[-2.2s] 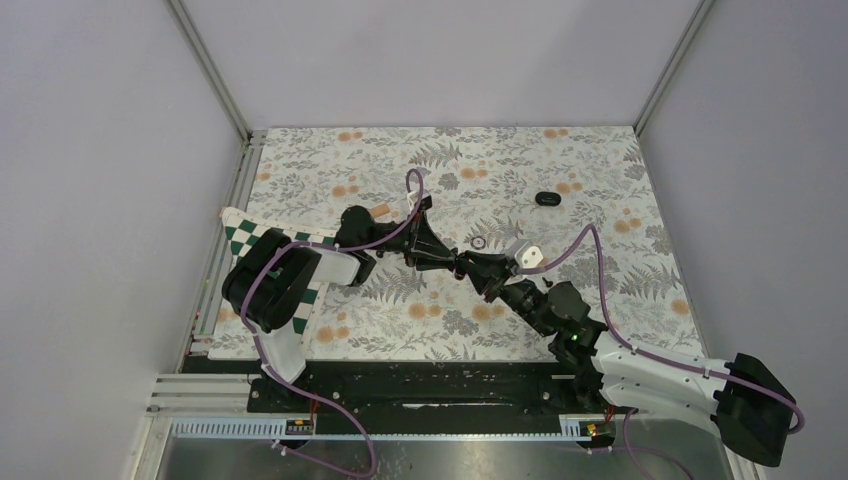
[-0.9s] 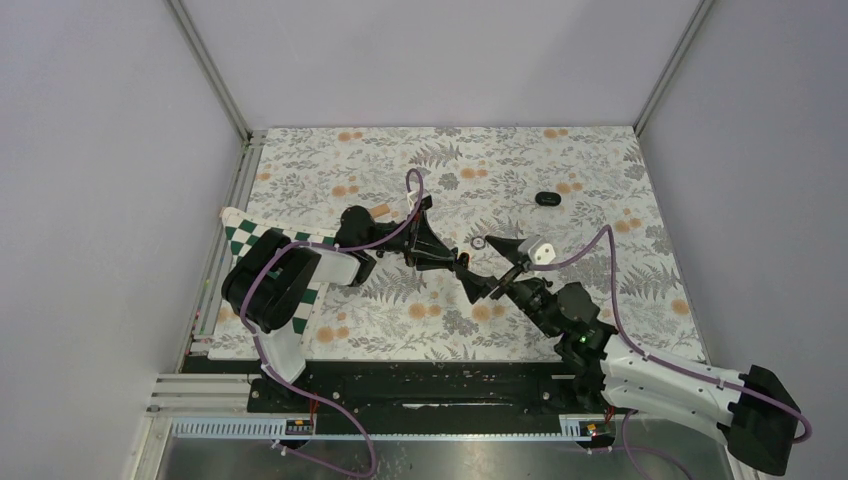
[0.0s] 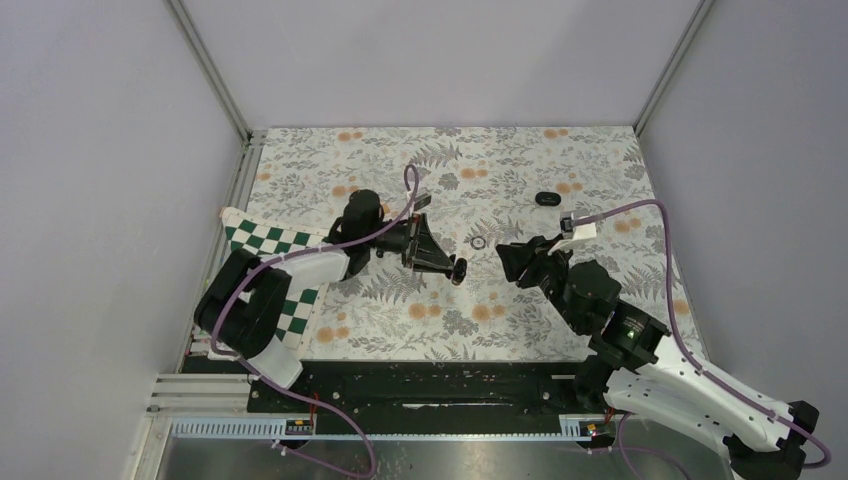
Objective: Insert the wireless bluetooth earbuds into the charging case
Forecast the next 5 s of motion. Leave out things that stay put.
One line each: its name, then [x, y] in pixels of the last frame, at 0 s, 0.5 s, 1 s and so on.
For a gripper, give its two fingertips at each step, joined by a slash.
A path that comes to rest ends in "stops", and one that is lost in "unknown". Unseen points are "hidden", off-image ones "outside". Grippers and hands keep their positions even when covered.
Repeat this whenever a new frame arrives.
robot's right gripper: [497, 245]/[510, 243] [481, 264]/[498, 266] [467, 280]/[479, 282] [465, 285]/[466, 285] [462, 288]/[462, 288] [463, 288]/[463, 288] [462, 283]/[462, 283] [459, 282]/[459, 282] [465, 284]/[465, 284] [465, 281]/[468, 281] [456, 278]/[469, 279]

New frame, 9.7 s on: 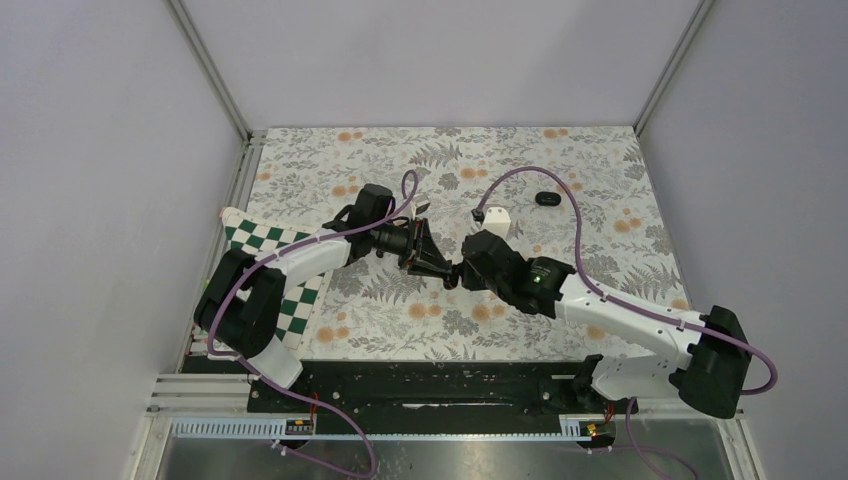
robot's right gripper: [461, 269]/[464, 269] [459, 272]/[463, 272] [454, 270]/[467, 269] [462, 265]/[479, 264] [542, 281]/[558, 286] [545, 294]/[558, 299] [529, 283]/[554, 288] [526, 278]/[551, 284] [505, 272]/[526, 279] [480, 275]/[499, 280] [488, 277]/[499, 280]

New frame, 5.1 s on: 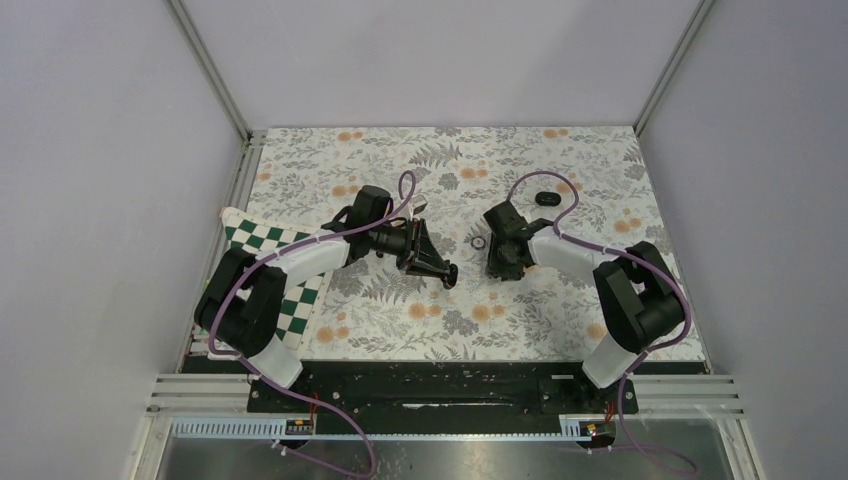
robot's right gripper: [491, 276]/[503, 278] [500, 277]/[513, 280] [499, 274]/[508, 276] [501, 271]/[512, 273] [501, 270]/[507, 272] [482, 278]/[487, 279] [463, 284]/[467, 285] [450, 278]/[453, 281] [445, 275]/[448, 278] stops

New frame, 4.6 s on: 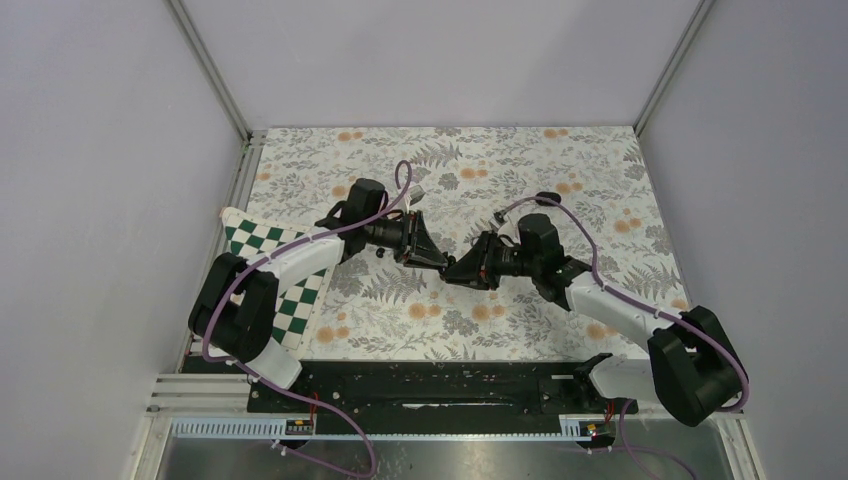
black earbud charging case: [448, 266] [446, 269] [444, 270] [437, 269] [429, 266] stops
robot's left gripper: [445, 266]/[448, 263] [443, 267]/[446, 264] [440, 267]/[442, 264] [433, 266]/[436, 263] [426, 264]/[429, 261] stops
robot's right gripper: [444, 275]/[446, 279] [444, 275]/[445, 280] [451, 285]/[453, 288] [478, 284]/[483, 284] [487, 299]/[492, 297] [483, 297]/[493, 294] [483, 294]/[499, 291] [475, 296]/[497, 296] [488, 299]/[514, 305] [484, 298]/[503, 301] [482, 295]/[496, 297]

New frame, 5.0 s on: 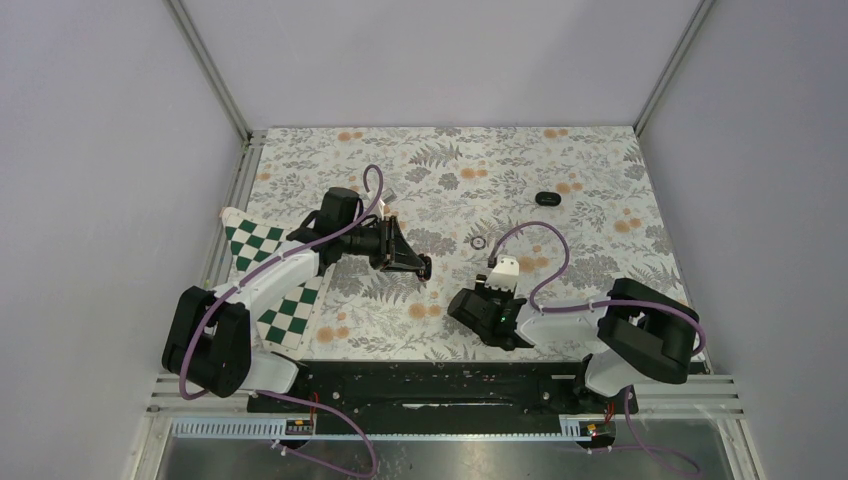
robot's right gripper: [482, 295]/[497, 297] [485, 291]/[493, 293] [485, 294]/[492, 295] [487, 291]/[494, 291] [468, 308]/[474, 306] [447, 304]/[452, 303] [436, 291]/[442, 289] [438, 286]/[444, 285] stops

